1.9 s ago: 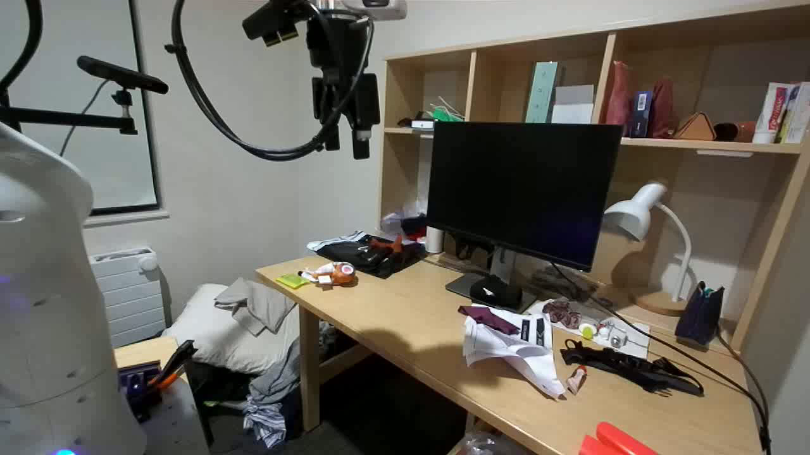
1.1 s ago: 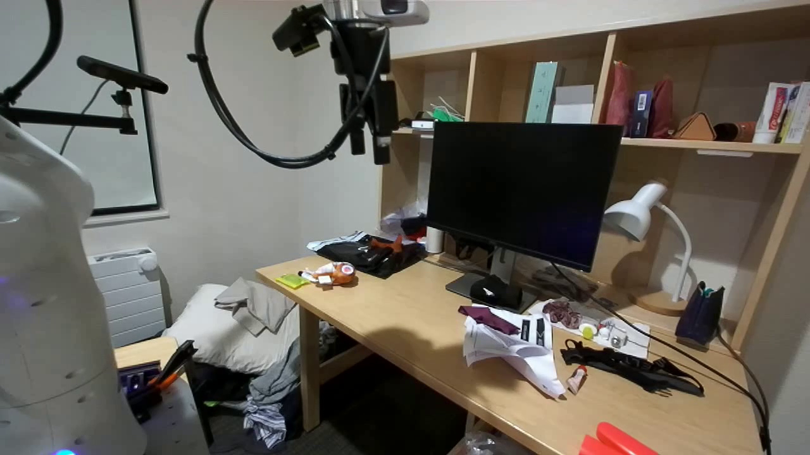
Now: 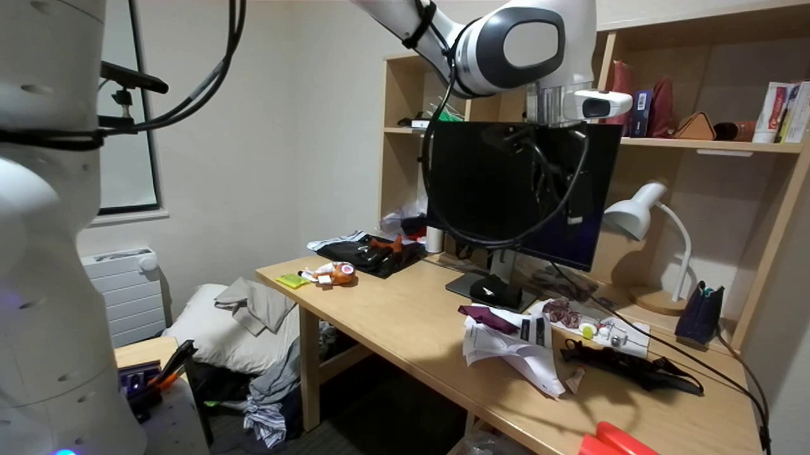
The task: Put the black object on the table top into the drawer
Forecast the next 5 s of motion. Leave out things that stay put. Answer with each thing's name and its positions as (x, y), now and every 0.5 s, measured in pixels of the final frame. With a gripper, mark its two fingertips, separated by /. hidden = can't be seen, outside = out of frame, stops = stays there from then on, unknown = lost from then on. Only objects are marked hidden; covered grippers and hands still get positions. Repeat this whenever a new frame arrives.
gripper: (569, 237)/(546, 219) (565, 253)/(547, 235) (572, 303)/(568, 285) (592, 345)/(591, 325) (586, 350)/(587, 331) (583, 382)/(590, 360) (591, 373)/(598, 351) (595, 353)/(601, 330) (578, 358)/(583, 335) (580, 368)/(583, 352) (586, 366)/(587, 363)

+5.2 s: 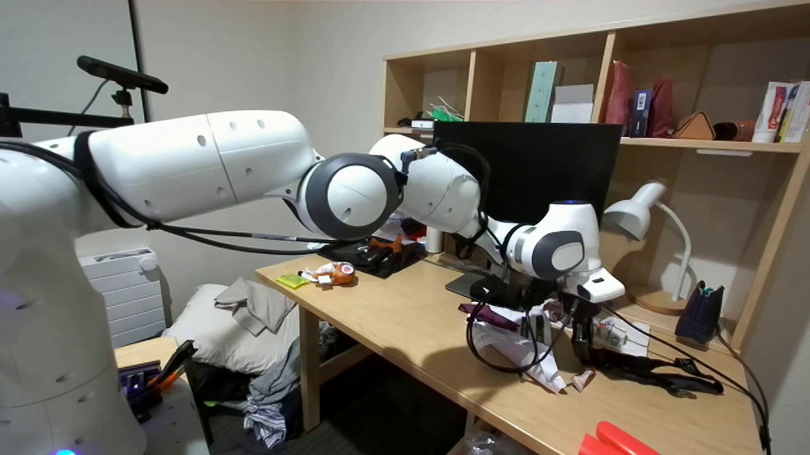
black strappy fabric: (648, 369) (667, 345) (735, 332) (685, 346) (634, 363) (623, 372) (612, 382) (586, 385) (549, 385) (547, 415) hidden
gripper: (587, 365)/(587, 361) (619, 329)/(620, 325) (696, 291)/(694, 288) (648, 314)/(644, 311) (582, 331)/(578, 329) (571, 337)/(566, 335) (575, 378)/(568, 375) (556, 389)/(547, 386) (519, 387)/(511, 383) (507, 429)/(499, 425) outside

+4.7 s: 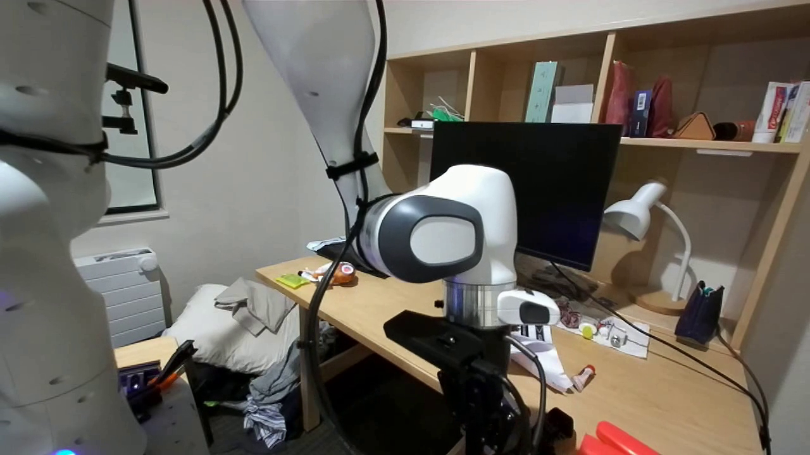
gripper: outside outside outside outside outside outside outside outside/(443, 454) (446, 339)/(402, 333) (430, 347)/(388, 337) (372, 325)/(336, 308)

